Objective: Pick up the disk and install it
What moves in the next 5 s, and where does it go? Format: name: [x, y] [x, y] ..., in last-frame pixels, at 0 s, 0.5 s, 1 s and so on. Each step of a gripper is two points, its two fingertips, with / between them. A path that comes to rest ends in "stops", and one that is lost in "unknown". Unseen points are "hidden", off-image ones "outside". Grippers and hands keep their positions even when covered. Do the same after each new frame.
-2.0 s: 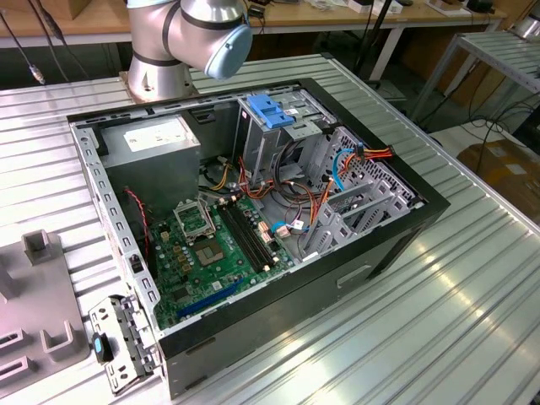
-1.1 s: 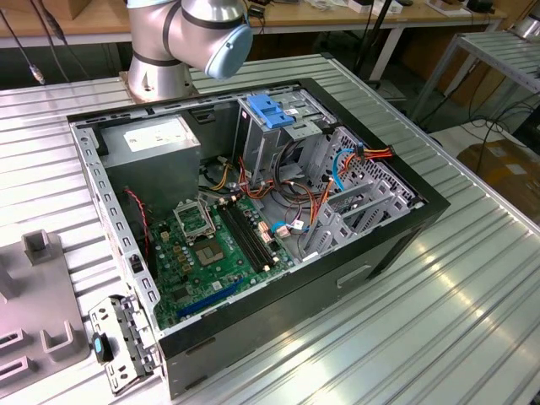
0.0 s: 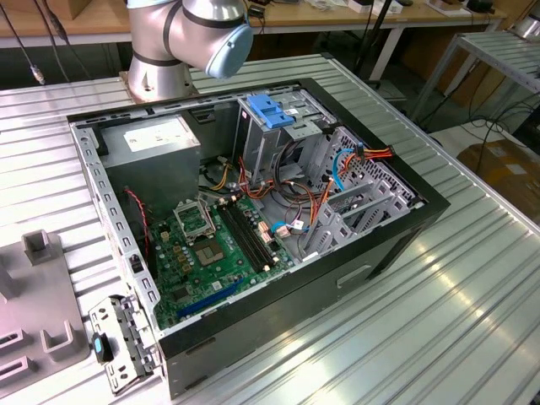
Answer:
hard disk in blue caddy: hidden [2, 116] [3, 111] [5, 103] [6, 95] [7, 88] [8, 80] [12, 72] [30, 60] [36, 57] [39, 56]

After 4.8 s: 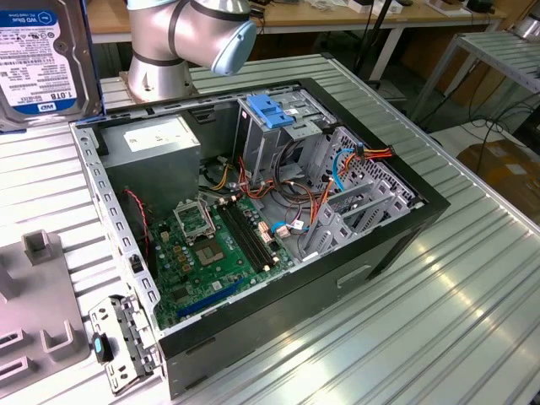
hard disk in blue caddy: [38, 57] [42, 56] [46, 55] [51, 55] [57, 54] [64, 54] [71, 53] [78, 53] [84, 52] [92, 52] [99, 51]
gripper: outside outside outside outside/[2, 31] [5, 15]/[10, 30] [11, 15]/[16, 30] [22, 14]/[28, 29] [32, 14]/[38, 28] [40, 13]/[46, 28] [49, 13]/[56, 27] [57, 12]/[64, 27]

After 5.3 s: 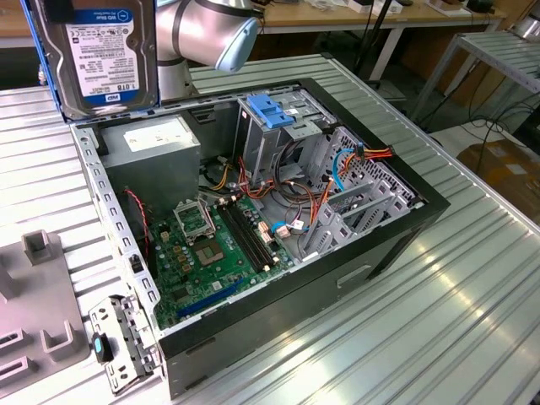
hard disk in blue caddy: [103, 51] [110, 50] [117, 50] [126, 49] [133, 48] [140, 48] [147, 47] [156, 47] [165, 46] [174, 46] [181, 45]
gripper: [61, 12]/[68, 26] [69, 12]/[76, 26] [76, 12]/[84, 25] [87, 11]/[95, 25] [97, 11]/[105, 24] [104, 10]/[112, 24] [111, 10]/[119, 23] [123, 10]/[132, 23] [134, 9]/[143, 22] [143, 9]/[152, 21] [151, 9]/[161, 21]

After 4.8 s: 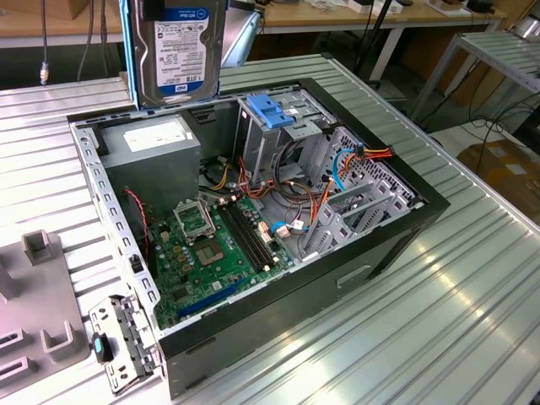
hard disk in blue caddy: [179, 46] [184, 45] [193, 44] [200, 44] [205, 44] [206, 44] [206, 45] [207, 47] stops
gripper: [147, 9]/[157, 21] [156, 9]/[165, 21] [165, 8]/[175, 21] [174, 8]/[184, 20] [177, 8]/[187, 20] [178, 9]/[188, 20] [179, 10]/[189, 22] [180, 11]/[190, 23] stops

